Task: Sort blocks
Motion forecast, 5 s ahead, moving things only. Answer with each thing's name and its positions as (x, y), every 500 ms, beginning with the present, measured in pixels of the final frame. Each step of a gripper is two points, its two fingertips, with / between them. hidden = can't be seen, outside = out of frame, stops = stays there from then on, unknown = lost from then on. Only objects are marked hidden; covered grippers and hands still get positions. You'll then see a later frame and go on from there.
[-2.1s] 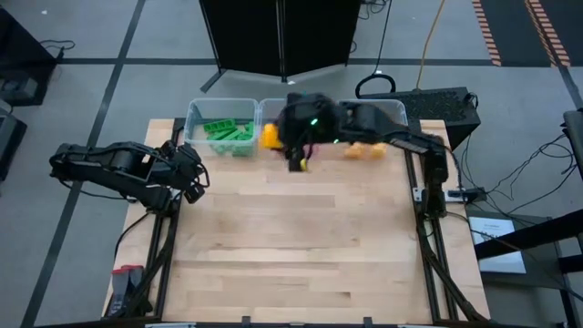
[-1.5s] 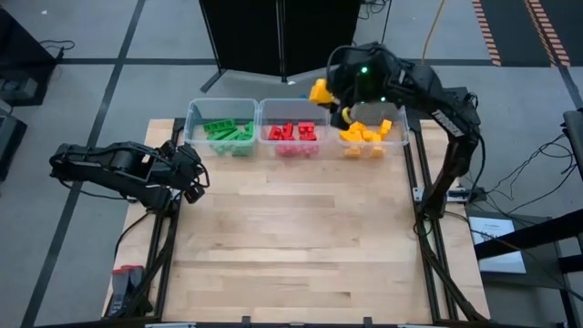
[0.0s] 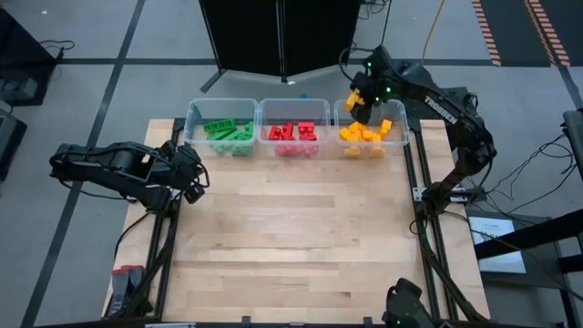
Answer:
yellow block: (355, 100) (362, 112) (367, 120) (368, 122) stops
robot's left gripper: (202, 171)/(202, 171) (202, 171)/(202, 171) (202, 171)/(202, 171) (202, 171)/(202, 171) (202, 168)/(202, 168) (211, 155)/(211, 155) (188, 143)/(188, 143) (200, 166)/(200, 166) (203, 171)/(203, 171) stops
robot's right gripper: (351, 109)/(357, 98) (357, 122)/(364, 112) (364, 128)/(374, 117) (364, 129)/(374, 118) (361, 127)/(372, 115) (380, 86)/(392, 66) (397, 129)/(401, 111) (392, 162)/(382, 147) (380, 192)/(370, 174) (379, 195)/(375, 174) (375, 200)/(372, 181)

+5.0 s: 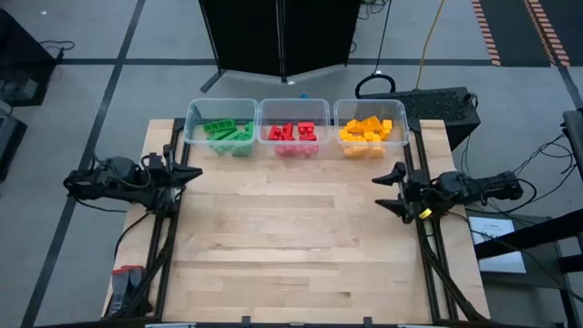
robot's left gripper: (201, 172)/(201, 172) (217, 182)/(217, 182) (221, 184)/(221, 184) (224, 204)/(224, 204) stops
robot's right gripper: (375, 200)/(372, 181) (371, 203)/(369, 183) (368, 213)/(365, 191) stops

